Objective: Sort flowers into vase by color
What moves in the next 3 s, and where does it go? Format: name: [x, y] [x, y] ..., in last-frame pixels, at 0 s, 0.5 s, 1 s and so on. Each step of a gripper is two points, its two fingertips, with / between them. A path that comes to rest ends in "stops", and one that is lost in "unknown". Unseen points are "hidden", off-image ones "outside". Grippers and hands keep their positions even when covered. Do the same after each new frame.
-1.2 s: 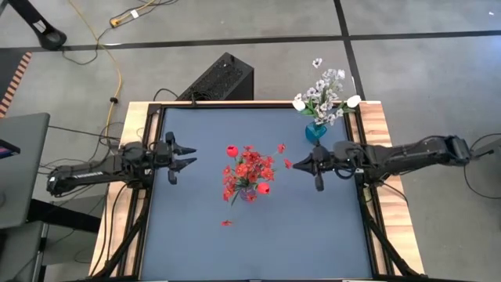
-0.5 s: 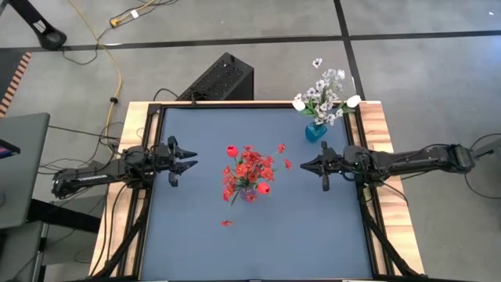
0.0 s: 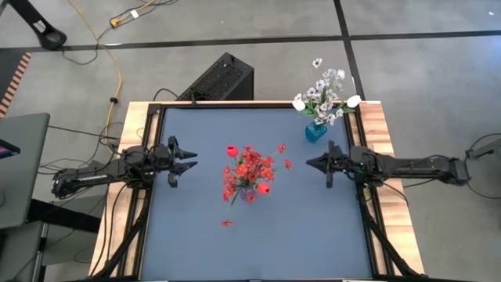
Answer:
robot's right gripper: [306, 163]/[306, 162] [310, 152]/[310, 152] stops

